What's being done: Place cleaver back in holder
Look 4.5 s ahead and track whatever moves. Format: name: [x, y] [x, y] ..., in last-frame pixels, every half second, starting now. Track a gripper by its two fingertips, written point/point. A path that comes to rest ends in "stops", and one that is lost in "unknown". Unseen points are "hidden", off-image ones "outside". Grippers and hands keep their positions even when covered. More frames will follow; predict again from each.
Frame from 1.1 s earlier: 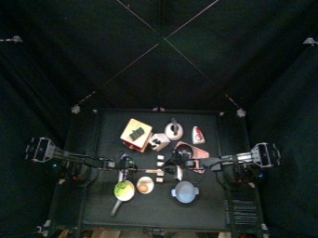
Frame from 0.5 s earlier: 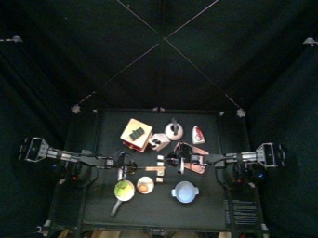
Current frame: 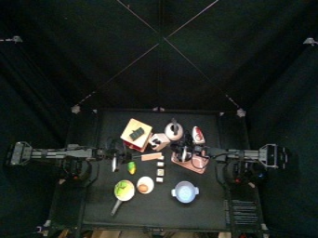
wooden cleaver with black handle: [147, 157] [145, 143] [142, 137] [140, 138] [139, 140] [141, 142] [143, 142] [144, 141] [148, 140] [150, 140]
robot's left gripper: [135, 151]/[135, 156] [132, 140]/[134, 144] [132, 137]/[133, 140] [133, 137]/[135, 140] [134, 139]/[136, 142] [135, 139]/[137, 143] [138, 138]/[140, 142] [141, 138]/[142, 141] [144, 135]/[147, 141] [147, 132]/[151, 140]
robot's right gripper: [168, 144]/[169, 143] [168, 140]/[168, 139] [167, 138]/[168, 137] [164, 137]/[165, 137] [164, 137]/[164, 137] [163, 137]/[164, 137] [163, 138]/[163, 137] stops

